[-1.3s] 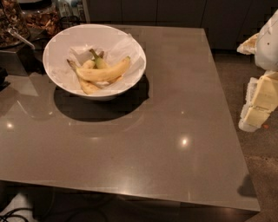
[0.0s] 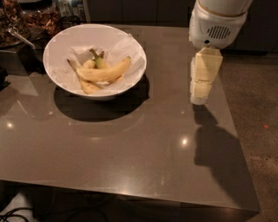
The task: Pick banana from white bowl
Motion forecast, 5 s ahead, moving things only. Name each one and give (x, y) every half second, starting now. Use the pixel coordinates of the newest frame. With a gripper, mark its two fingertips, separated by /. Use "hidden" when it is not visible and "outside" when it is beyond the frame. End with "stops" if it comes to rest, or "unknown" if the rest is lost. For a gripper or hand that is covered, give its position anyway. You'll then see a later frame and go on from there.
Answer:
robot gripper: (198, 102)/(194, 60) (193, 100)/(190, 58) (172, 92)/(168, 52) (143, 84)/(139, 45) (119, 76)/(114, 39) (106, 72)/(102, 37) (102, 73)/(99, 41) (103, 78)/(101, 47) (105, 84)/(103, 54) (106, 85)/(105, 61) (108, 85)/(106, 66)

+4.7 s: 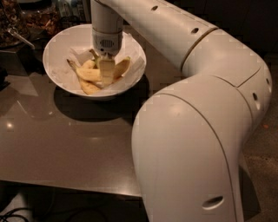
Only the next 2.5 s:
robot gripper: (107, 86)/(105, 63) (108, 84)/(107, 68) (108, 82)/(108, 68) (109, 79)/(108, 66) (113, 81)/(112, 67) (116, 84)/(116, 69)

